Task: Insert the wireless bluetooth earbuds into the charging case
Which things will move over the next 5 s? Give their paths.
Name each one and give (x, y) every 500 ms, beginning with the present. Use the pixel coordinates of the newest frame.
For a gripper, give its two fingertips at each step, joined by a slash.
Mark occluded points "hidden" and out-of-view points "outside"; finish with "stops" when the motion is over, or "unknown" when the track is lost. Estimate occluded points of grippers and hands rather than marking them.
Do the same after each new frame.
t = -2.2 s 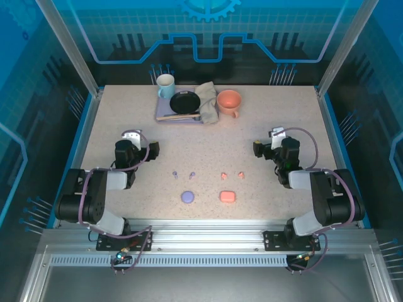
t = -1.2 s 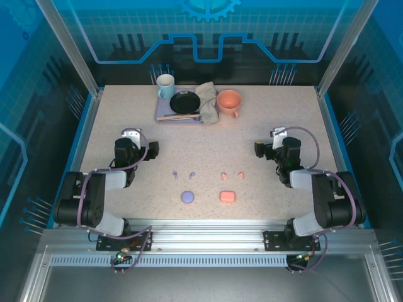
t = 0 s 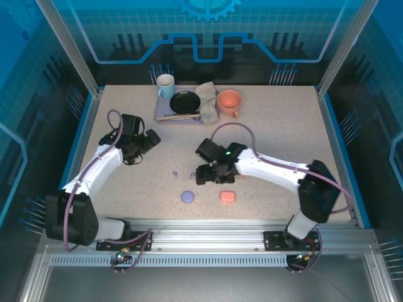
purple round charging case: (188, 197) (188, 197) (188, 197) (189, 198) (193, 194) (202, 161) (205, 144) (203, 142) (203, 140) (204, 142) (206, 145)
robot's left gripper: (137, 155)/(154, 141) (130, 151)/(146, 136) (128, 153)/(144, 137) (128, 153)/(143, 137) (129, 153)/(145, 137) (143, 146)/(158, 131) (173, 145)/(185, 132) (185, 143)/(195, 135) (189, 146)/(197, 140) (191, 144)/(199, 139) (175, 138)/(185, 131)
robot's right gripper: (202, 180)/(222, 179) (182, 194)/(202, 193) (181, 198)/(199, 197) (183, 198)/(196, 197) (189, 197)/(200, 196) (201, 152)/(211, 155) (200, 144)/(209, 150) (199, 138)/(207, 145) (198, 135)/(205, 144) (198, 134)/(205, 142) (206, 141)/(216, 145)

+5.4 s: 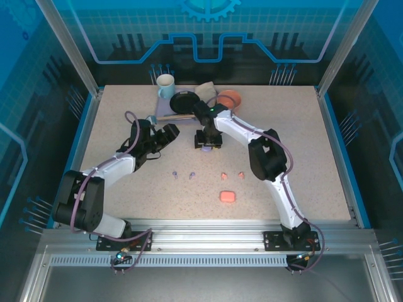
purple round charging case: (207, 147) (204, 149) (201, 151) (199, 152) (199, 152) (199, 152) (199, 150) (198, 142) (196, 134) (194, 134) (191, 133)
robot's left gripper: (166, 139)/(177, 130) (165, 139)/(176, 130) (162, 138)/(173, 127) (157, 136)/(170, 124) (156, 136)/(168, 123) (156, 136)/(168, 123) (157, 139)/(169, 125) (169, 146)/(180, 134) (178, 147)/(187, 138) (184, 142)/(191, 137) (186, 139)/(192, 135)
robot's right gripper: (200, 148)/(212, 148) (192, 155)/(205, 150) (190, 143)/(207, 145) (187, 144)/(202, 152) (189, 150)/(205, 156) (192, 152)/(205, 157) (195, 153)/(205, 156) (196, 139)/(204, 143) (191, 133)/(199, 139) (188, 132)/(195, 138) (185, 132)/(192, 138)

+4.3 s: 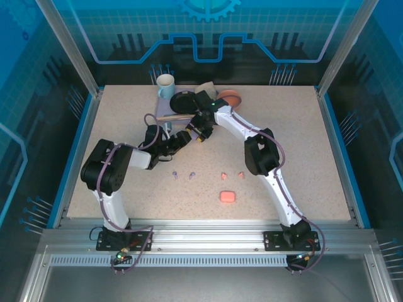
robot's left gripper: (183, 144)/(191, 137) (185, 141)/(192, 136) (187, 137)/(192, 134) (189, 136)/(191, 134) (189, 136)/(191, 134) (190, 135)/(192, 133) (196, 139)/(198, 137) (197, 140)/(199, 139) (197, 141)/(199, 140) (197, 133)/(199, 132) (197, 132)/(199, 131)
robot's right gripper: (189, 133)/(196, 139) (186, 131)/(193, 138) (184, 131)/(190, 137) (184, 131)/(190, 138) (183, 130)/(191, 138) (189, 119)/(201, 132) (204, 130)/(216, 138) (200, 130)/(210, 136) (201, 136)/(210, 141) (209, 134)/(217, 140) (207, 128)/(214, 136)

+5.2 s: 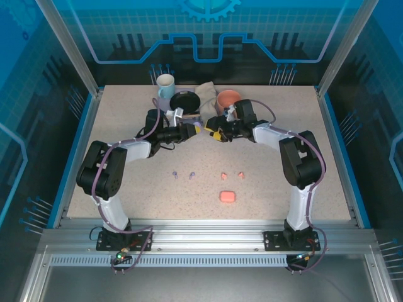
robot's left gripper: (197, 132)/(199, 131) (198, 130)/(199, 129) (197, 130)/(199, 129) (198, 131)/(199, 130) (199, 131)/(200, 129) (197, 132)/(202, 127) (189, 119)/(196, 116) (188, 135)/(195, 132) (194, 136)/(199, 134) (197, 137)/(201, 135) (198, 140)/(201, 138)
robot's right gripper: (205, 128)/(210, 134) (203, 127)/(207, 131) (201, 127)/(204, 131) (200, 129)/(202, 131) (201, 130)/(202, 131) (203, 127)/(203, 127) (205, 122)/(205, 122) (205, 132)/(205, 132) (202, 133)/(202, 133) stops

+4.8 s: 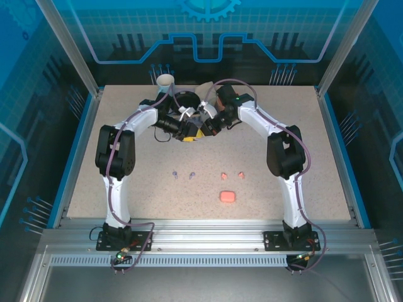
purple round charging case: (198, 134) (198, 134) (198, 134) (193, 133) (187, 133) (182, 133) (179, 133) (174, 130) (168, 119) (165, 115) (165, 115)
robot's left gripper: (198, 139)/(201, 138) (198, 139)/(200, 138) (199, 140)/(201, 138) (200, 140)/(201, 139) (196, 136)/(198, 136) (184, 140)/(187, 142) (180, 134)/(184, 137) (177, 131)/(181, 133) (170, 118)/(174, 120) (168, 115)/(172, 117) (167, 115)/(171, 117)
robot's right gripper: (201, 134)/(201, 134) (201, 134)/(201, 134) (201, 134)/(201, 134) (201, 134)/(201, 134) (218, 113)/(225, 112) (211, 134)/(222, 133) (206, 143)/(218, 143) (203, 149)/(214, 149) (196, 161)/(206, 161) (192, 170)/(201, 171) (191, 174)/(199, 175)

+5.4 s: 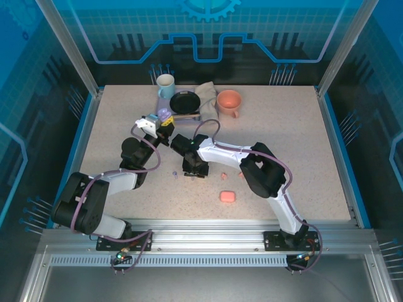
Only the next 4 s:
purple round charging case: (165, 115) (165, 115) (166, 116) (169, 121) (177, 128) (186, 133) (193, 132) (195, 128) (197, 124)
purple earbud: (193, 176) (193, 177) (197, 176) (205, 169) (210, 160) hidden hidden hidden hidden
robot's left gripper: (167, 115)/(171, 117) (167, 115)/(171, 117) (168, 115)/(172, 117) (173, 120)/(176, 123) (180, 128)/(183, 130) (190, 136)/(193, 139) (198, 131)/(200, 134) (201, 127)/(204, 130) (202, 124)/(205, 128)
robot's right gripper: (192, 175)/(198, 176) (194, 176)/(198, 176) (197, 175)/(199, 176) (206, 168)/(209, 169) (212, 148)/(215, 148) (213, 126)/(217, 127) (207, 117)/(211, 117) stops

